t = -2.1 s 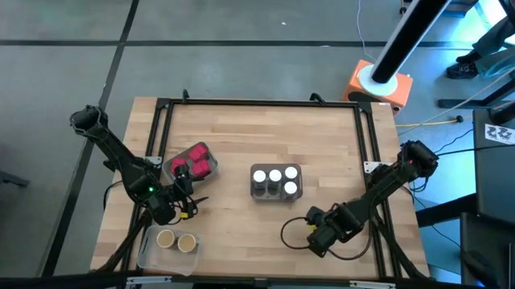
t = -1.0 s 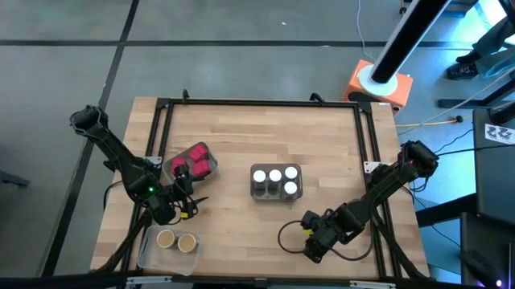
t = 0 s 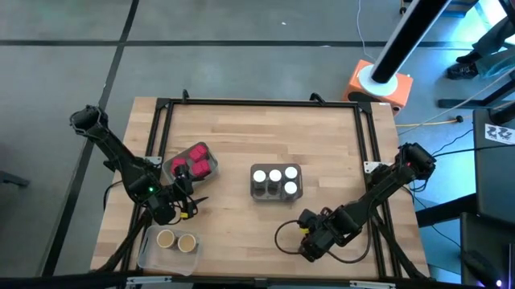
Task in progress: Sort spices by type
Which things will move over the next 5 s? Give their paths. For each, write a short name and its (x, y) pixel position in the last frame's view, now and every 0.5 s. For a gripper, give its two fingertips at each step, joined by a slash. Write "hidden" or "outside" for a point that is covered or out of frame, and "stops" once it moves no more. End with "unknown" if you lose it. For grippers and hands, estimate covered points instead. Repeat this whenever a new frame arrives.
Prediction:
gold-lidded spice jar: hidden hidden hidden hidden hidden hidden (261, 226) (261, 226) (261, 226) (247, 231) (224, 238)
robot's left gripper: (206, 180)/(209, 197) (206, 180)/(209, 197) (206, 180)/(209, 197) (206, 180)/(209, 197) (206, 180)/(209, 197) (211, 185)/(213, 204) (238, 202)/(235, 224) (262, 214)/(258, 236) (265, 217)/(261, 238) (265, 221)/(262, 236) (234, 232)/(228, 248)
robot's right gripper: (304, 244)/(312, 232) (292, 237)/(299, 224) (264, 235)/(269, 220) (252, 233)/(258, 218) (249, 232)/(255, 216) (261, 228)/(268, 210) (285, 212)/(296, 195) (290, 201)/(304, 188) stops

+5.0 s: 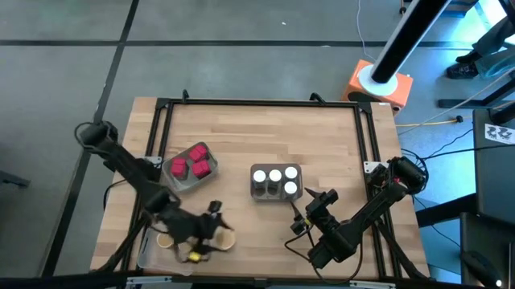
gold-lidded spice jar: (224, 238) (191, 251) (178, 258) (179, 257) (178, 252) stops
robot's left gripper: (234, 232)/(228, 248) (192, 258)/(180, 275) (186, 253)/(177, 269) (191, 248)/(181, 265) (189, 245)/(180, 264) (205, 220)/(200, 241) (221, 191)/(220, 199) (219, 176)/(219, 177) (212, 168)/(212, 168) (209, 157)/(209, 157) (209, 150)/(209, 150)
robot's right gripper: (291, 201)/(305, 189) (289, 197)/(303, 185) (285, 197)/(299, 185) (284, 197)/(298, 185) (284, 197)/(298, 185) (283, 202)/(297, 190) (276, 194)/(283, 184) (276, 178)/(276, 178) (286, 168)/(286, 168) (304, 163)/(304, 163) (315, 166)/(315, 166)

